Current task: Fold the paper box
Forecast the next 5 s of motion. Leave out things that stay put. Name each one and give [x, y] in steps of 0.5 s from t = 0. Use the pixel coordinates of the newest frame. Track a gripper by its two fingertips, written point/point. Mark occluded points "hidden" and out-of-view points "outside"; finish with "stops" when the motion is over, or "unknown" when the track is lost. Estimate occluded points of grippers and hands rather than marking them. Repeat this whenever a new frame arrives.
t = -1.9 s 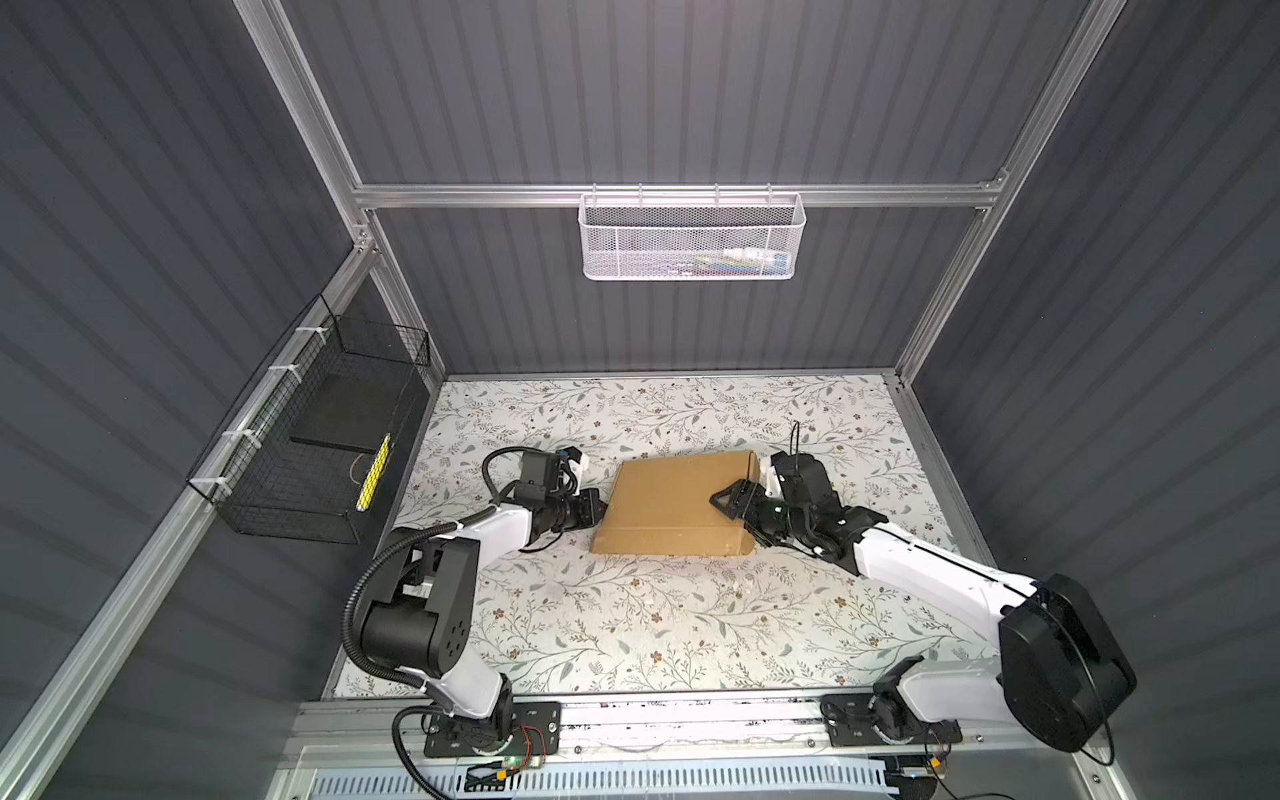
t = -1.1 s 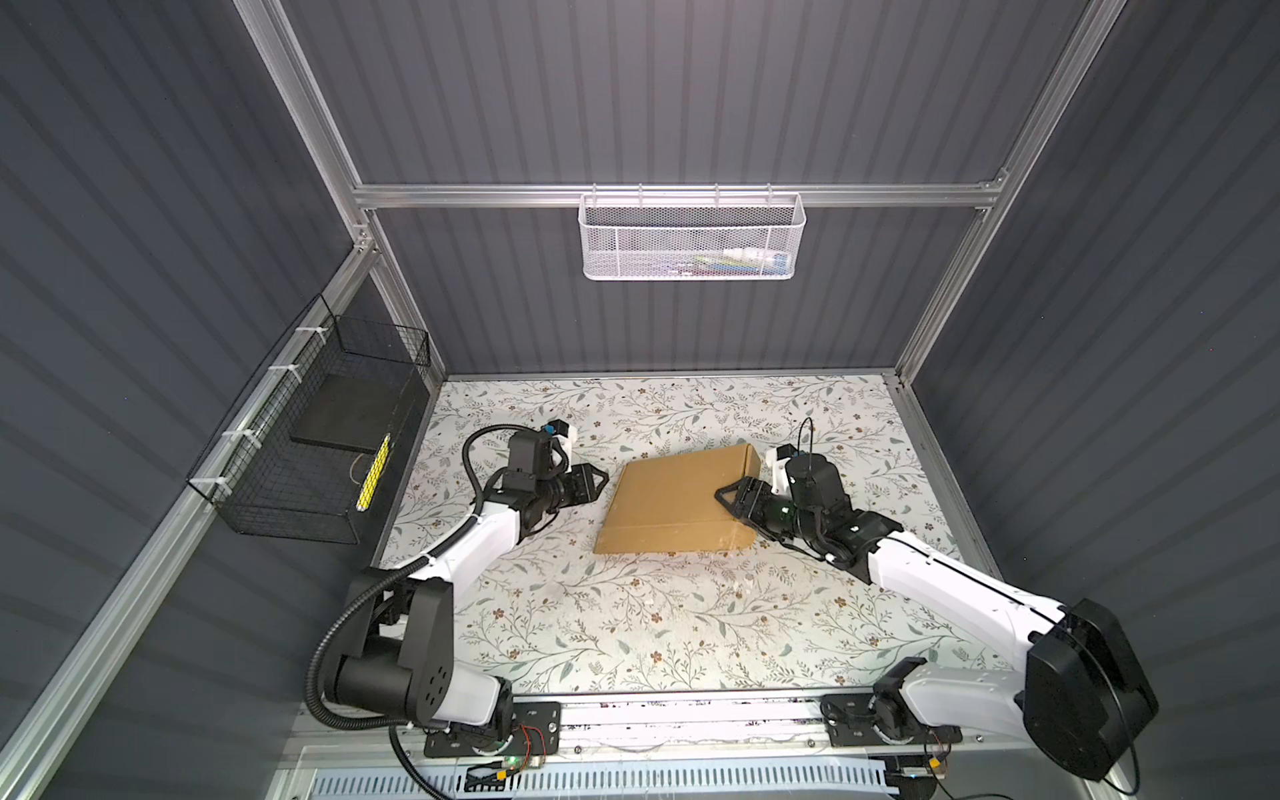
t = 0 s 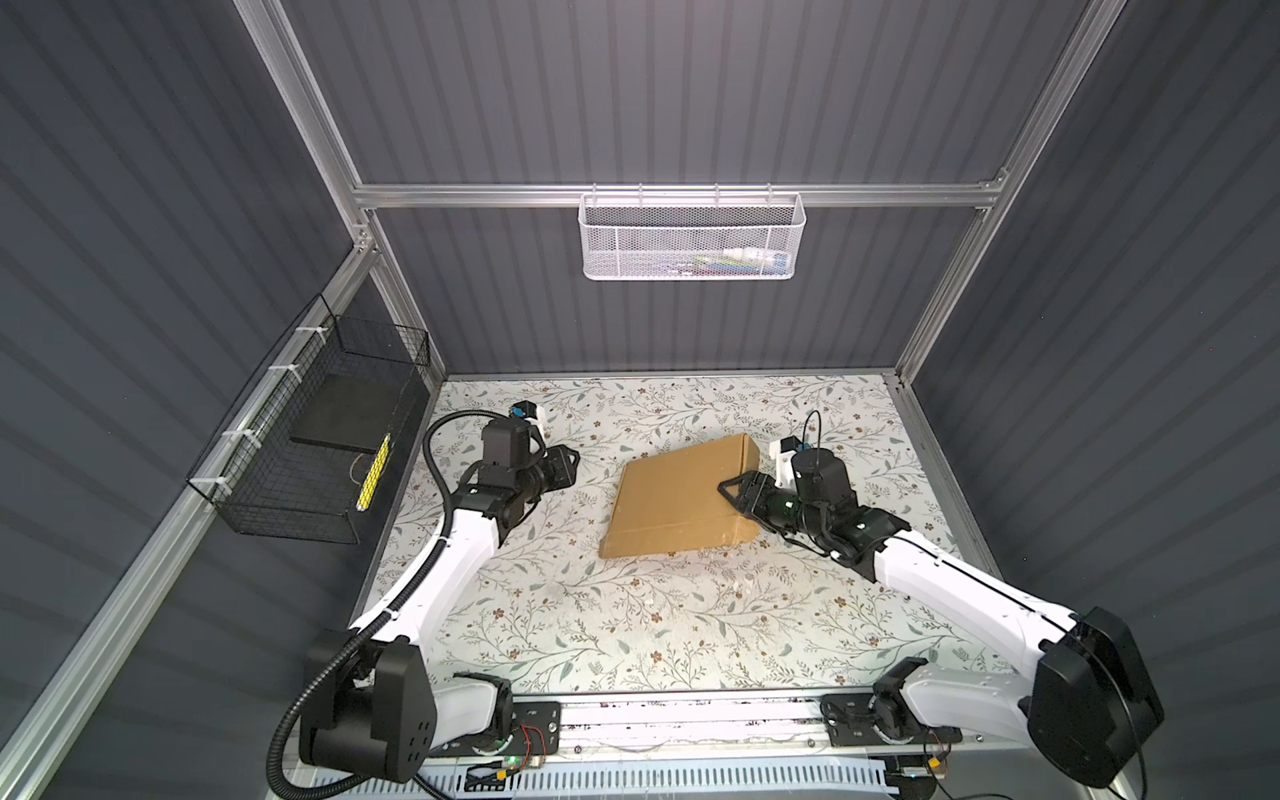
brown cardboard box: [684, 496] [685, 479] [688, 460] [686, 446] [683, 440] [682, 435] stops
robot's left gripper: [561, 459]/[577, 455] [559, 456]/[585, 448] [573, 461]/[598, 453] [586, 468]/[611, 457] [593, 471]/[616, 459] [603, 460]/[621, 448] [608, 455]/[621, 443] [611, 459]/[623, 445] [616, 453]/[623, 440] stops
robot's right gripper: [720, 485]/[738, 496] [722, 457]/[738, 468] [730, 444]/[742, 455] [735, 429]/[745, 440] [733, 425]/[741, 435] stops

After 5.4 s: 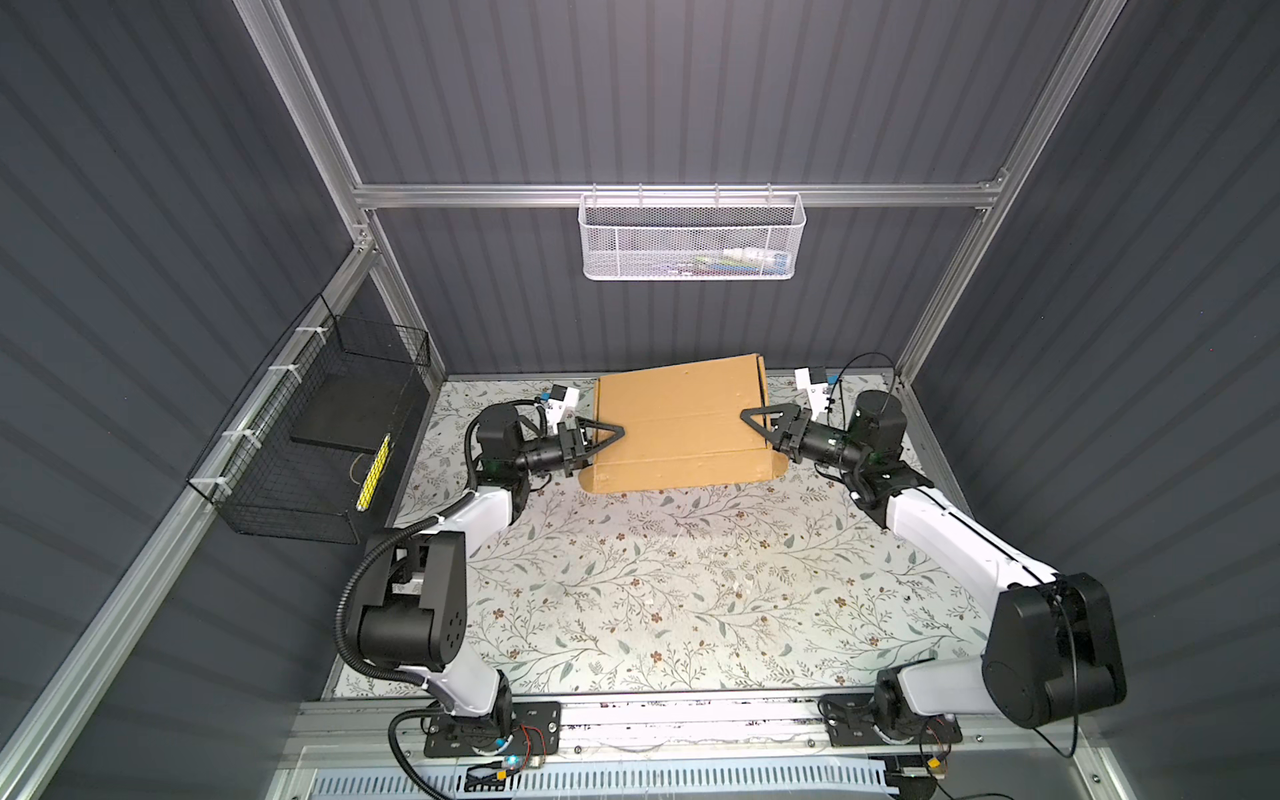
brown cardboard box: [684, 426] [684, 426] [684, 426] [683, 427] [679, 429] [678, 428] [680, 430] [677, 430] [665, 428] [659, 439] [658, 452]
robot's right gripper: [743, 419]/[747, 425] [744, 420]/[748, 428] [745, 422]/[748, 430] [740, 419]/[744, 426] [735, 417]/[739, 425] [735, 416]/[739, 424] [735, 416]/[741, 426] [753, 419]/[762, 431] [779, 428]/[802, 429] [778, 448]/[807, 440] [769, 470]/[798, 455]

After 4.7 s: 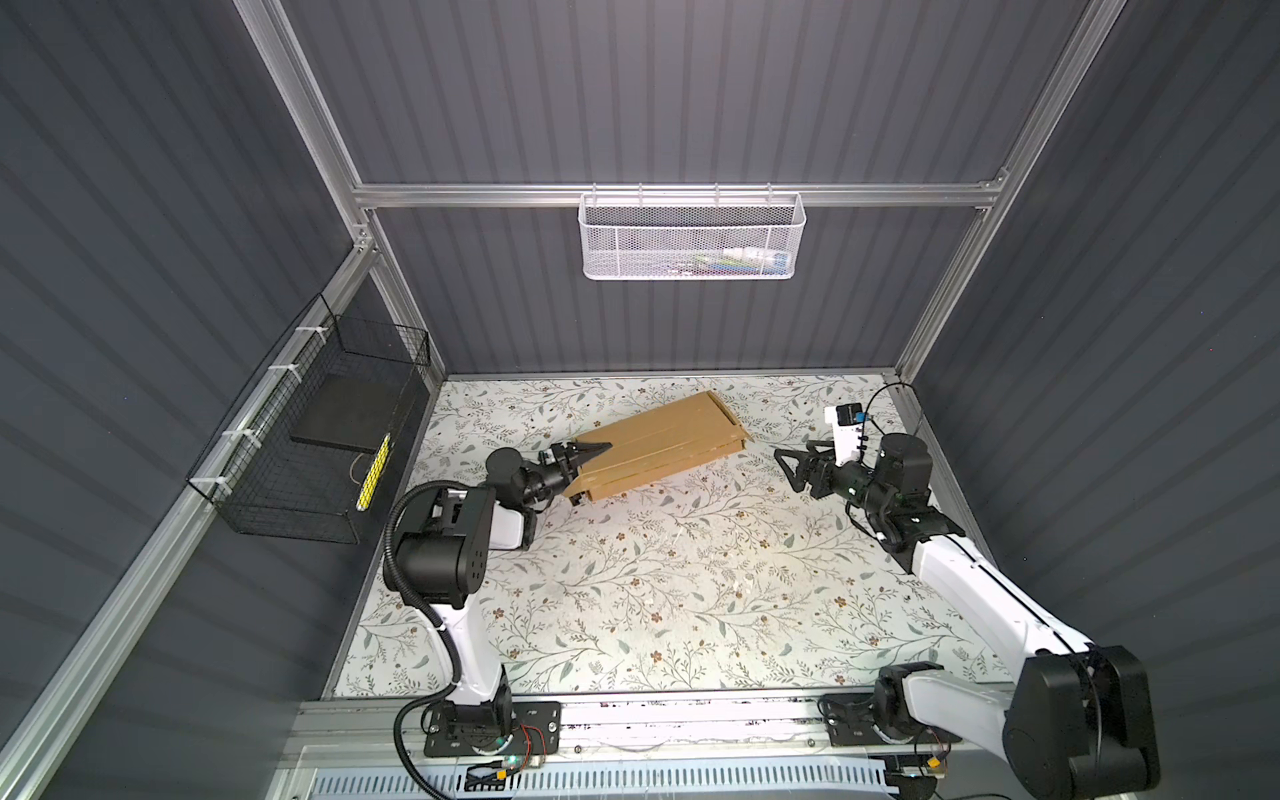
brown cardboard box: [658, 444] [658, 458] [658, 462] [658, 472] [656, 482] [654, 492] [652, 501] [652, 506] stops
robot's left gripper: [616, 465]/[611, 446] [616, 477]/[612, 455] [615, 481]/[611, 458] [610, 487]/[608, 464] [608, 505]/[608, 481] [605, 512]/[610, 488] [602, 513]/[608, 490] stops
robot's right gripper: [778, 453]/[807, 442] [762, 480]/[789, 460] [748, 492]/[771, 465] [744, 495]/[766, 464] [741, 506]/[761, 471] [736, 521]/[755, 483] [727, 527]/[744, 487] [726, 532]/[743, 490] [721, 550]/[734, 504] [708, 555]/[720, 512] [696, 558]/[709, 516]

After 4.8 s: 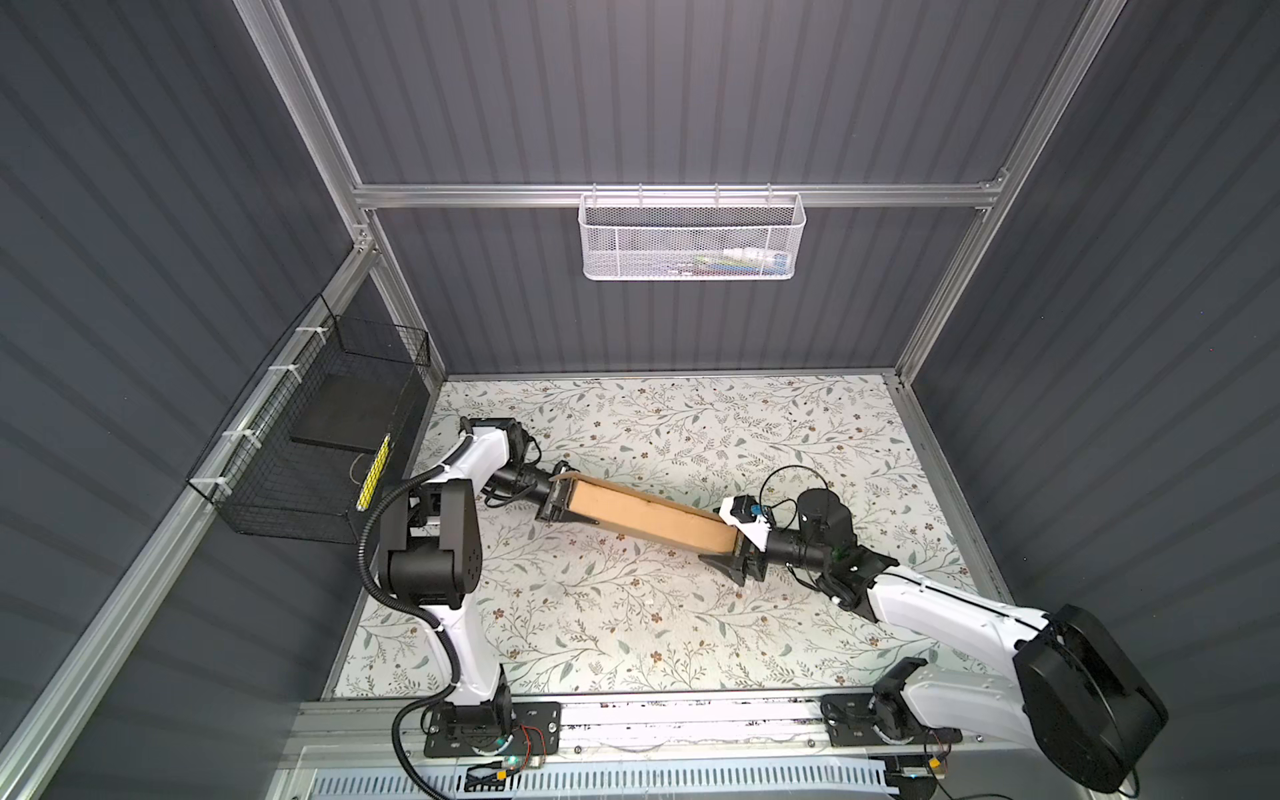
robot's left gripper: [599, 522]/[606, 499] [598, 523]/[606, 499] [597, 519]/[605, 496] [597, 521]/[605, 498] [596, 522]/[607, 496] [580, 526]/[596, 494] [556, 514]/[575, 486] [550, 498]/[569, 472] [549, 489]/[567, 465] [562, 468]/[582, 446] [559, 433]/[580, 415]

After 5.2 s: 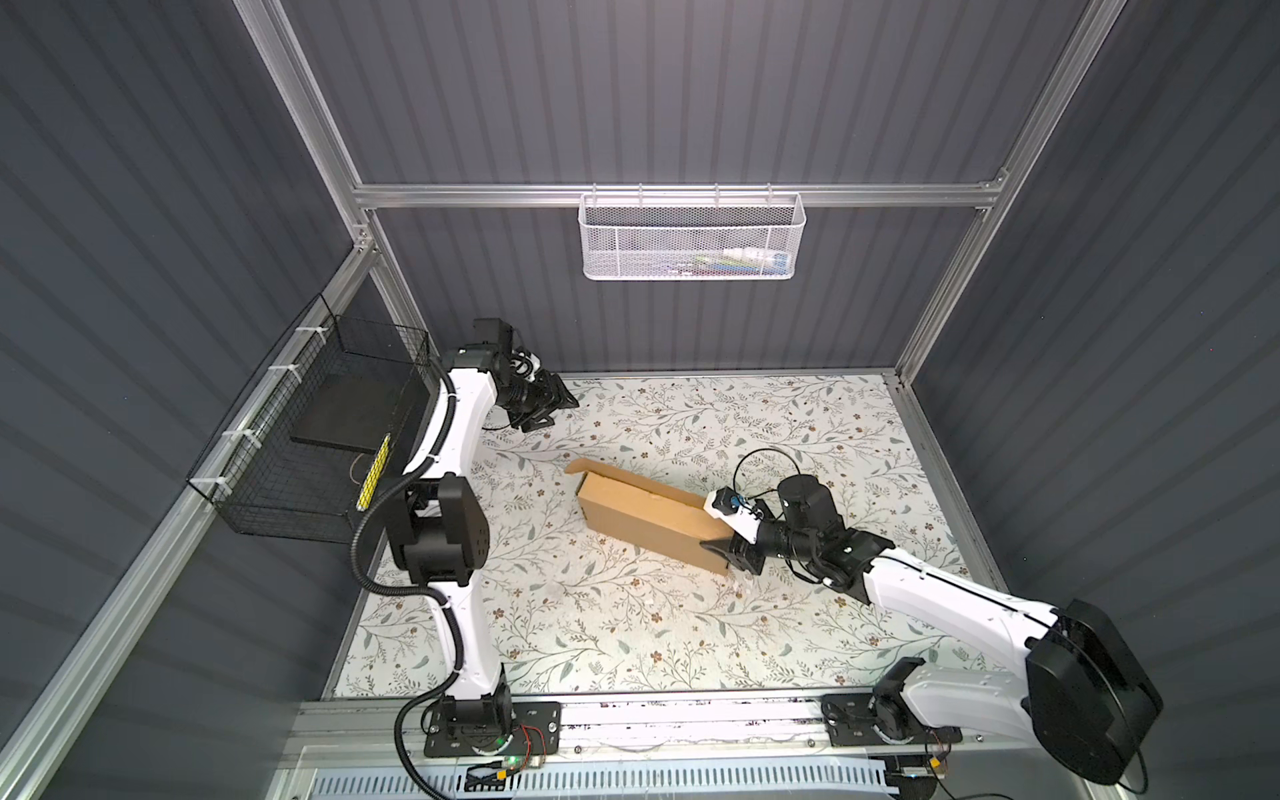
robot's left gripper: [555, 420]/[577, 404] [544, 409]/[570, 401] [537, 440]/[566, 438] [549, 458]/[574, 460] [552, 455]/[577, 457] [554, 457]/[576, 459] [562, 468]/[576, 469] stops

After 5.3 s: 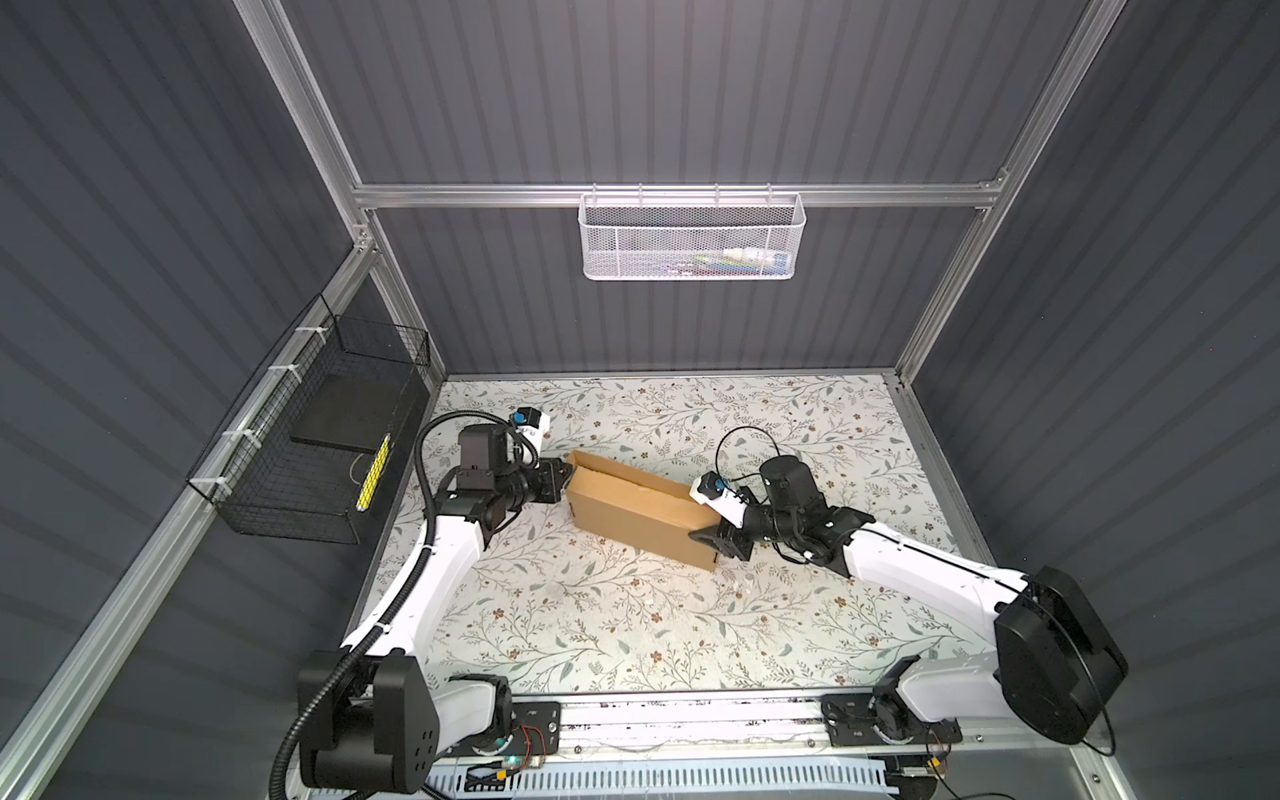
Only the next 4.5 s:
robot's right gripper: [691, 534]/[699, 511] [691, 534]/[699, 511] [691, 535]/[700, 509] [692, 533]/[700, 511] [693, 533]/[701, 510] [694, 531]/[705, 505] [699, 532]/[711, 505] [712, 538]/[725, 510] [732, 541]/[748, 512] [740, 501]/[757, 485]

